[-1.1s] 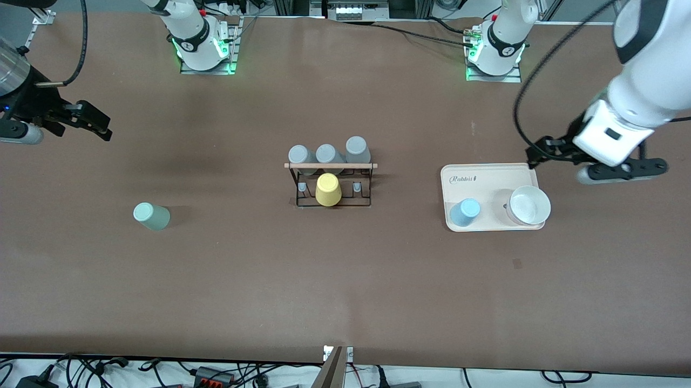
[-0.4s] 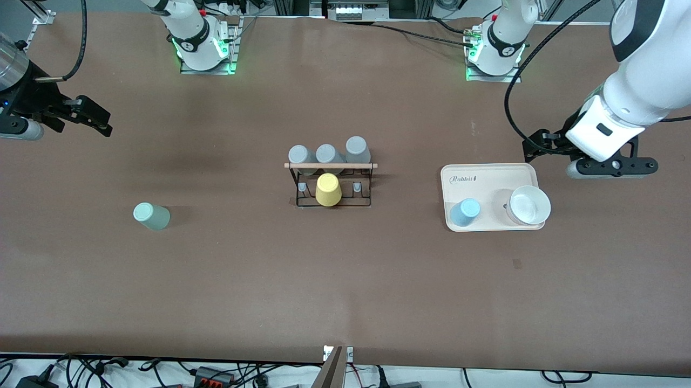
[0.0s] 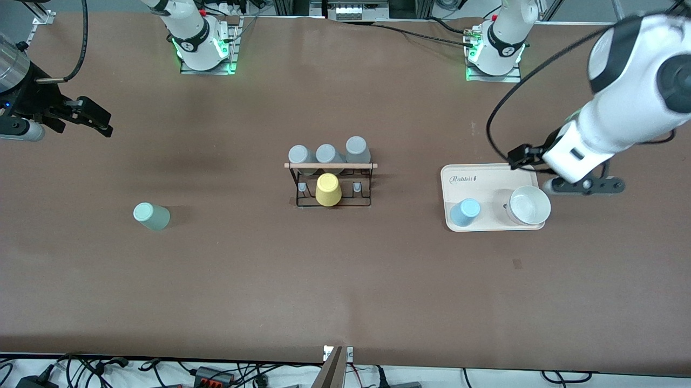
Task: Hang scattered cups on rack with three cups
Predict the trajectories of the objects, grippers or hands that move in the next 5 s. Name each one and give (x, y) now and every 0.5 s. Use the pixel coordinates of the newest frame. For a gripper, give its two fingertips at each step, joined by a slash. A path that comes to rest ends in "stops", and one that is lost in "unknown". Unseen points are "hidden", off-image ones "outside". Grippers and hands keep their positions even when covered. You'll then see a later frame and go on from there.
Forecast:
light blue cup: (465, 212) (465, 212) (465, 212) (465, 212) (465, 212) hidden hidden (362, 190) hidden hidden hidden
mint green cup: (151, 216) (151, 216) (151, 216) (151, 216) (151, 216) (151, 216) (152, 216) (152, 219) (151, 217) (170, 206) (208, 199)
robot's left gripper: (512, 167)/(551, 168) (471, 197)/(504, 200) (457, 207)/(487, 212) (452, 207)/(482, 210) (457, 210)/(477, 212) (432, 203)/(455, 205) (365, 179)/(389, 174) (351, 181)/(374, 175) (344, 180)/(366, 175) (348, 188)/(370, 184) (363, 208)/(397, 200)
robot's right gripper: (65, 129)/(108, 133) (66, 131)/(110, 135) (69, 133)/(112, 137) (87, 156)/(127, 160) (105, 200)/(139, 203) (124, 212)/(154, 213) (131, 212)/(161, 212) (137, 213)/(157, 213) (129, 214)/(152, 213) (150, 201)/(174, 202) (180, 190)/(205, 192)

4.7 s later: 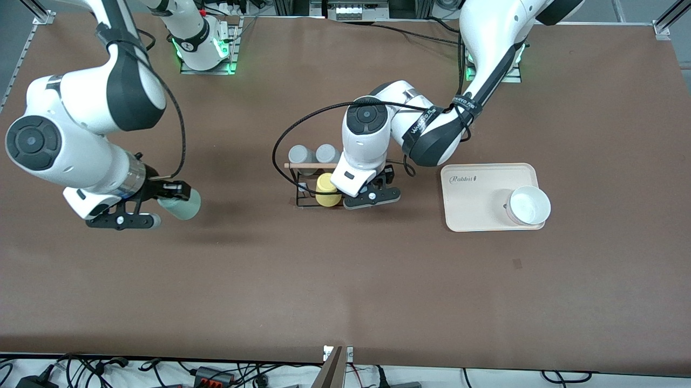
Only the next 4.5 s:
mint green cup: (180, 202) (226, 198) (270, 194) (299, 194) stops
robot's left gripper: (350, 193)/(375, 188) (396, 215)/(431, 204) (493, 197)/(535, 191) (489, 179)/(528, 177) (510, 169)/(550, 164) (546, 163)/(587, 163) (550, 165)/(591, 162) (551, 164)/(593, 162) (559, 163)/(602, 161) (560, 162)/(602, 161)
robot's right gripper: (160, 196)/(184, 197) (196, 188)/(221, 190) (257, 184)/(281, 187) (283, 185)/(306, 189) (291, 187)/(312, 191) (293, 189)/(314, 193) (271, 199)/(304, 203) (175, 204)/(212, 212) (99, 194)/(140, 199) (62, 167)/(104, 172)

